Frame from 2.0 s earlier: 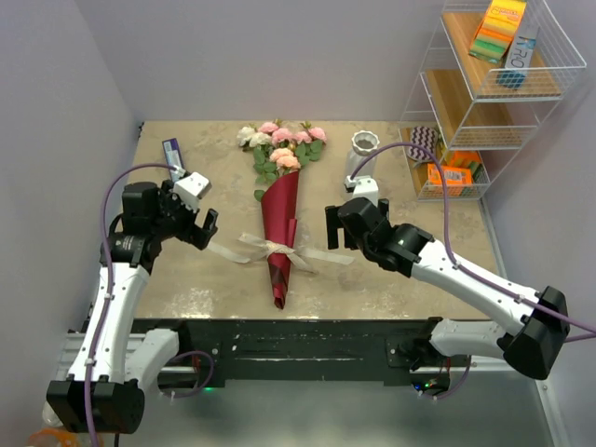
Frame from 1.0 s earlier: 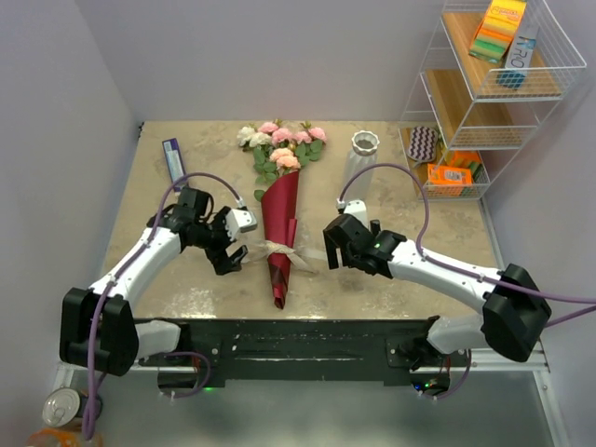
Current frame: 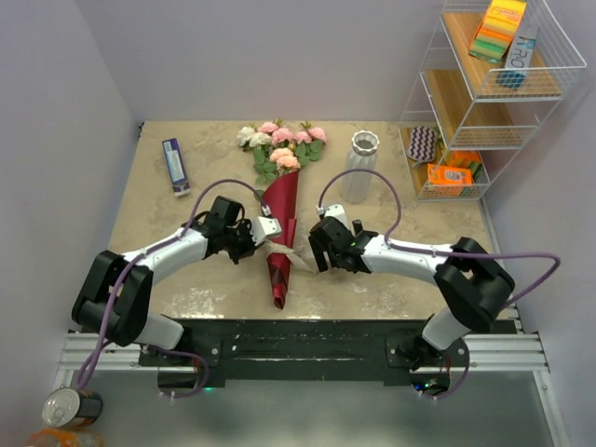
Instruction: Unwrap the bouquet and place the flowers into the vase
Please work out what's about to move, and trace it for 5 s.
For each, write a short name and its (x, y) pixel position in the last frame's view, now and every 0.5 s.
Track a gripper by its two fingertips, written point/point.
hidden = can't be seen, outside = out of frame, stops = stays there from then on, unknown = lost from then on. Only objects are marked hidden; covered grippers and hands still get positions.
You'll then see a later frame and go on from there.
cream ribbon: (277, 250) (277, 250) (271, 253) (273, 251) (273, 236) (269, 229) (267, 235) (252, 253) stops
dark red wrapping paper: (279, 230) (278, 230) (274, 232) (274, 232) (274, 220) (265, 215) (259, 222) (251, 230) stops
peach rose stem: (280, 199) (279, 199) (276, 199) (276, 199) (276, 192) (270, 190) (265, 193) stops
pink rose stem with bud: (299, 177) (299, 177) (297, 177) (296, 177) (295, 175) (290, 175) (288, 176) stops
robot's left gripper: (253, 253)/(253, 253) (249, 248)/(249, 248) (242, 240)/(242, 240) (240, 242)/(240, 242) (243, 231)/(243, 231) (225, 227)/(225, 227) (220, 235)/(220, 235) (200, 239)/(204, 242) (212, 236)/(215, 240) stops
robot's right gripper: (326, 260)/(356, 250) (307, 258)/(333, 243) (288, 257)/(311, 239) (306, 246)/(306, 246) (335, 226)/(335, 226) (347, 226)/(347, 226) (364, 228)/(364, 228) (395, 228)/(397, 228) (296, 268)/(316, 251) (250, 288)/(267, 268) (252, 279)/(263, 267)

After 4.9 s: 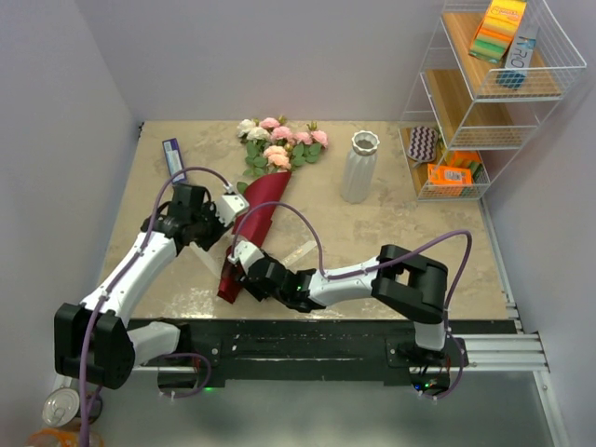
cream ribbon: (248, 253) (250, 254) (253, 251) (247, 243) (246, 241) (247, 238) (253, 236) (268, 246) (277, 251) stops
dark red wrapping paper: (250, 231) (250, 231) (250, 231) (255, 228) (256, 229) (257, 231) (261, 241) (264, 243) (265, 245) (265, 245) (271, 246)
robot's left gripper: (213, 232)/(218, 239) (206, 237)/(220, 257) (221, 253)/(222, 255) (221, 221)/(221, 221) (218, 221)/(218, 221) (203, 192)/(203, 192) (153, 196)/(153, 196) (120, 216)/(125, 219) (143, 194)/(172, 215) (210, 215)/(228, 235) (241, 215)/(257, 237)
robot's right gripper: (251, 282)/(262, 269) (258, 269)/(259, 267) (262, 260)/(262, 260) (279, 235)/(279, 235) (293, 233)/(293, 233) (315, 227)/(315, 227) (377, 220)/(377, 220) (425, 216)/(425, 216) (410, 203)/(447, 214) (384, 192)/(423, 199) (375, 200)/(413, 204)

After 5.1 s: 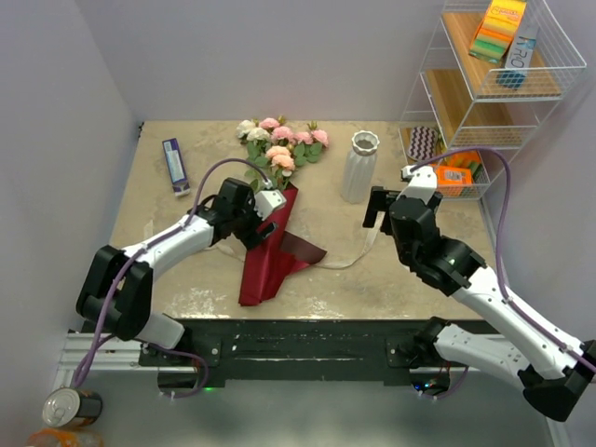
dark red wrapping paper: (272, 246) (271, 245) (271, 245) (271, 245) (273, 245) (276, 244) (278, 242) (262, 231) (254, 232) (271, 246) (297, 249)
robot's left gripper: (244, 216)/(260, 238) (169, 177)/(197, 191) (148, 206)/(175, 214) (133, 204)/(160, 210) (127, 205)/(154, 210) (125, 205)/(152, 210) (124, 203)/(151, 209) (125, 204)/(152, 209) (125, 204)/(152, 210) (123, 197)/(151, 204) (127, 197)/(155, 206)
robot's right gripper: (371, 203)/(409, 206) (314, 223)/(347, 215) (250, 284)/(270, 256) (235, 294)/(246, 264) (245, 297)/(254, 267) (257, 293)/(263, 266) (261, 278)/(266, 263) (260, 261)/(260, 261) (277, 256)/(280, 253) (296, 234)/(331, 219) (273, 248)/(301, 232)

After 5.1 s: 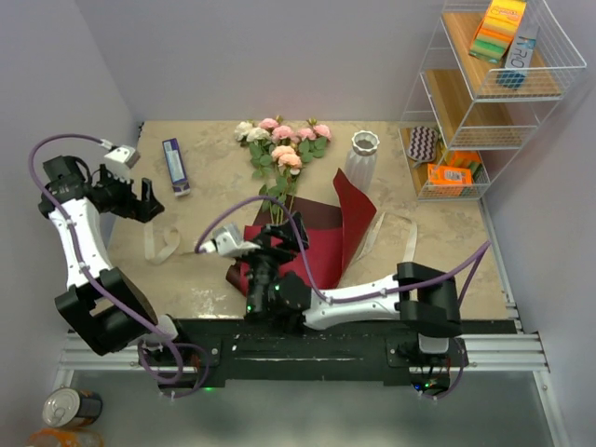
dark red wrapping paper: (304, 250) (301, 252) (300, 253) (300, 253) (300, 253) (292, 235) (280, 215) (301, 277) (300, 280) (300, 289) (306, 311)
robot's left gripper: (138, 196)/(164, 207) (193, 201)/(212, 217) (215, 212)/(233, 229) (236, 229)/(252, 239) (249, 241)/(253, 243) (255, 226)/(255, 226) (270, 164)/(270, 164) (294, 240)/(294, 253) (293, 283)/(286, 304) (310, 309)/(285, 347) (282, 233)/(279, 279)
robot's right gripper: (268, 226)/(296, 212) (284, 128)/(328, 125) (307, 88)/(356, 82) (319, 150)/(362, 139) (328, 145)/(372, 136) (331, 143)/(375, 135) (334, 129)/(381, 123) (342, 133)/(389, 127) (349, 151)/(395, 146) (352, 156)/(397, 154) (332, 215)/(368, 208)

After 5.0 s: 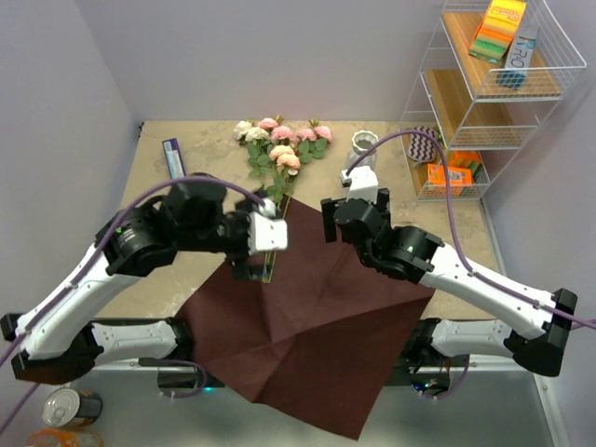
peach rose stem: (279, 196) (279, 196) (279, 196) (279, 196) (278, 196) (282, 200) (301, 207) (319, 216) (321, 222) (318, 218) (309, 178)
robot's left gripper: (276, 221)/(277, 266) (203, 204)/(224, 218) (203, 199)/(225, 214) (200, 202)/(221, 218) stops
robot's right gripper: (331, 217)/(367, 210) (283, 210)/(307, 203) (279, 203)/(293, 200) (279, 206)/(285, 205) (275, 203)/(288, 201) (285, 204)/(286, 204) (301, 200)/(301, 200) (324, 214)/(325, 214) (321, 232)/(339, 229) (319, 223)/(326, 222) (316, 208)/(317, 208)

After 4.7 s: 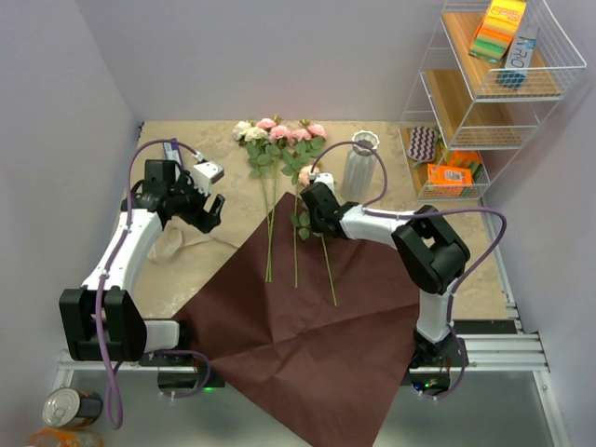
peach rose stem: (317, 217) (304, 152) (330, 119) (357, 85) (384, 52) (378, 83) (371, 110) stops
robot's left gripper: (199, 205)/(220, 221) (199, 199)/(220, 216) (200, 201)/(221, 218) (206, 205)/(225, 223) (213, 213)/(230, 233) (212, 213)/(228, 233) (210, 211)/(226, 231) (206, 206)/(224, 225) (202, 202)/(223, 220) stops
robot's right gripper: (319, 222)/(321, 222) (312, 165)/(312, 165) (349, 66)/(350, 66) (385, 39)/(385, 39) (390, 47)/(390, 47) (381, 79)/(386, 80) (369, 81)/(401, 86) (303, 94)/(343, 86) (283, 185)/(309, 174) (280, 183)/(301, 178) (284, 192)/(296, 189)

